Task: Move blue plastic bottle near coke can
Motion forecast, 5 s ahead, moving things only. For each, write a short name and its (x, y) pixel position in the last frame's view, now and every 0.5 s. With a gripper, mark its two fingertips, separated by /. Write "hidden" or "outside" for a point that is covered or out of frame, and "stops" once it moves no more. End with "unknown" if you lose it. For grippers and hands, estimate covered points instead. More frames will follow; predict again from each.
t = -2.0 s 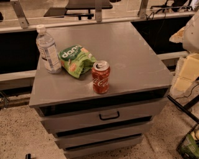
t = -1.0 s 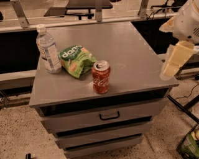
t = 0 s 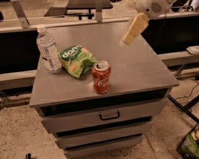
clear plastic bottle with blue label: (48, 51) (48, 51) (48, 51) (48, 51) (48, 51) (48, 51) (48, 51) (48, 51) (48, 51) (48, 51) (50, 44)
robot gripper: (123, 44)/(125, 2) (100, 41)/(105, 4) (97, 39)/(103, 3) (77, 31)/(85, 0) (62, 29)/(71, 0) (53, 31)/(61, 2) (43, 31)/(54, 8) (38, 33)/(51, 11) (37, 37)/(48, 16) (36, 34)/(41, 24) (40, 26)/(43, 19)

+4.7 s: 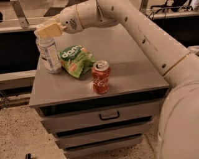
clear plastic bottle with blue label: (48, 51) (50, 41) (63, 31) (80, 22) (92, 25) (100, 33) (108, 42) (108, 43) (109, 45) (109, 47) (108, 48)
robot gripper: (36, 34)/(39, 27) (42, 22)/(45, 16) (57, 12)/(59, 8) (76, 3)/(78, 2) (87, 5)/(89, 3) (96, 12)/(98, 8) (104, 19)/(106, 13) (104, 20)/(106, 14) (104, 24)/(106, 18) (104, 27)/(105, 20) (103, 28)/(104, 21)

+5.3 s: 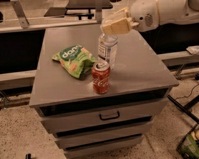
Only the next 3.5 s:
clear plastic bottle with blue label: (108, 48) (104, 52) (104, 53) (105, 54) (105, 56) (106, 57) stops
robot gripper: (102, 29)/(104, 22) (100, 33)/(101, 26) (99, 35)/(100, 28) (99, 37)/(101, 29) (100, 39)/(101, 31) (100, 41)/(101, 32) (98, 45)/(100, 31) (102, 52)/(106, 23)

